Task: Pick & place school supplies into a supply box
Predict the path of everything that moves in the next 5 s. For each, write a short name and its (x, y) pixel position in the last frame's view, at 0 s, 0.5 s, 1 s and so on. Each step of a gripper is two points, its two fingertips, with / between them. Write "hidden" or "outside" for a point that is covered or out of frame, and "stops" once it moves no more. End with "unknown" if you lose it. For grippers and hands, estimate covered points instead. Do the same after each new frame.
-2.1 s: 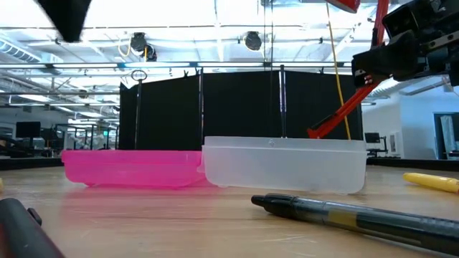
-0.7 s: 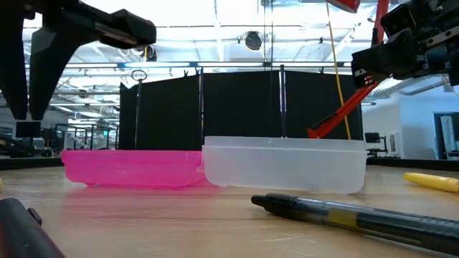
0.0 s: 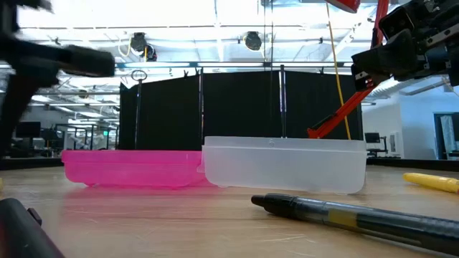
pink marker: (0, 185) hidden (1, 186) (1, 186) (2, 186) hidden hidden (23, 127) (176, 70) (240, 86) (259, 109)
robot's left gripper: outside (5, 199)/outside (33, 195)/outside (21, 200)/outside (10, 206)/outside outside outside (38, 136)/(35, 136) (195, 66)/(193, 67) (268, 84)/(266, 85) (264, 133)/(263, 134)
robot's right gripper: (351, 50)/(351, 50) (351, 52)/(351, 52) (350, 61)/(350, 61) (349, 69)/(349, 69) (349, 69)/(349, 69) (350, 69)/(350, 69) (347, 70)/(347, 70) (337, 77)/(337, 77) (337, 77)/(337, 77) (343, 76)/(343, 76) (342, 70)/(342, 70)

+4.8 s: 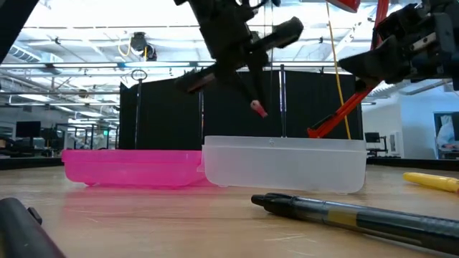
robot's left gripper: (265, 115)/(263, 116) (263, 145)/(261, 146) (259, 154)/(257, 155) (254, 170)/(249, 172) (269, 151)/(253, 158) (245, 95)/(236, 99) (175, 19)/(175, 19) (138, 20)/(138, 20) (107, 30)/(107, 30) (111, 69)/(110, 69) (114, 67)/(112, 65)
robot's right gripper: (342, 72)/(342, 72) (346, 68)/(346, 68) (346, 69)/(346, 69) (346, 69)/(346, 69) (345, 65)/(345, 65) (346, 68)/(346, 68) (345, 63)/(345, 63) (347, 80)/(347, 80) (348, 83)/(348, 83) (346, 86)/(346, 86) (325, 40)/(325, 40)

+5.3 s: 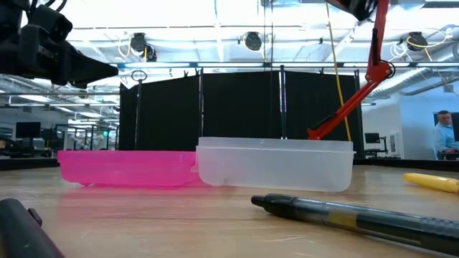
yellow highlighter: (437, 183) (437, 183) (437, 183) (437, 183) (442, 183) (453, 183) (445, 171) hidden hidden hidden hidden
robot's left gripper: (118, 72)/(117, 71) (119, 67)/(117, 66) (118, 70)/(117, 69) (118, 72)/(116, 72) (117, 78)/(115, 78) stops
robot's right gripper: outside (353, 14)/(353, 14) (405, 101)/(405, 101) (412, 173)/(447, 179) (424, 195)/outside outside (404, 166)/(409, 168) (387, 129)/(387, 130) outside outside outside

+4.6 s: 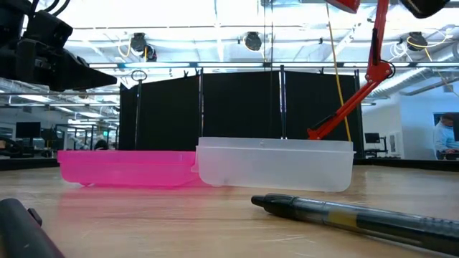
yellow highlighter: hidden hidden hidden (457, 186) (414, 136) (353, 90) (259, 136) hidden hidden hidden hidden
robot's left gripper: (117, 81)/(115, 81) (117, 81)/(115, 81) (117, 81)/(115, 81) (116, 81)/(115, 81) (116, 81)/(115, 81) (116, 81)/(115, 81) (117, 79)/(115, 79) (117, 76)/(116, 76) (116, 77)/(114, 77) (116, 71)/(114, 70) (117, 65)/(115, 64)
robot's right gripper: outside outside outside outside (449, 158)/(453, 159) (305, 75)/(308, 78) (244, 137)/(246, 139) (242, 155)/(252, 162) (238, 103)/(246, 112) (283, 23)/(286, 28) (318, 55)/(318, 56)

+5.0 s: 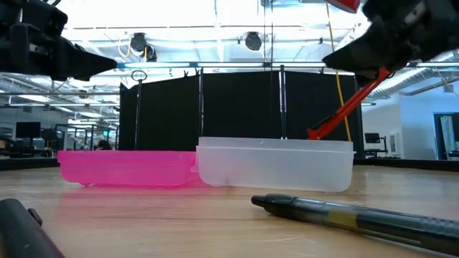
black pen: hidden hidden hidden hidden hidden hidden hidden hidden hidden (97, 38) (228, 59)
robot's left gripper: (117, 65)/(115, 64) (118, 78)/(117, 77) (94, 86)/(89, 85) outside outside outside outside outside outside (110, 27)/(104, 29) (229, 50)/(224, 52)
robot's right gripper: (318, 55)/(318, 56) (336, 66)/(336, 66) (339, 65)/(339, 65) (338, 67)/(338, 67) (338, 65)/(338, 65) (338, 64)/(338, 64) (338, 65)/(338, 65) (338, 66)/(338, 66) (338, 66)/(338, 66) (338, 67)/(338, 67) (339, 71)/(339, 71)

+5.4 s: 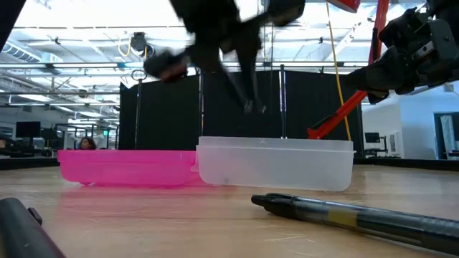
robot's left gripper: (252, 107)/(247, 109) (239, 154)/(234, 155) (247, 158)/(243, 160) (266, 124)/(249, 133) outside (97, 25)/(96, 24) (94, 71)/(94, 71) (110, 68)/(109, 68) (114, 61)/(111, 58) (111, 66)/(109, 63) (113, 54)/(110, 52)
robot's right gripper: (340, 80)/(340, 80) (340, 80)/(340, 80) (340, 80)/(340, 80) (340, 80)/(340, 80) (340, 79)/(340, 79) (340, 79)/(340, 79) (339, 82)/(339, 82) (323, 40)/(323, 40) outside outside outside

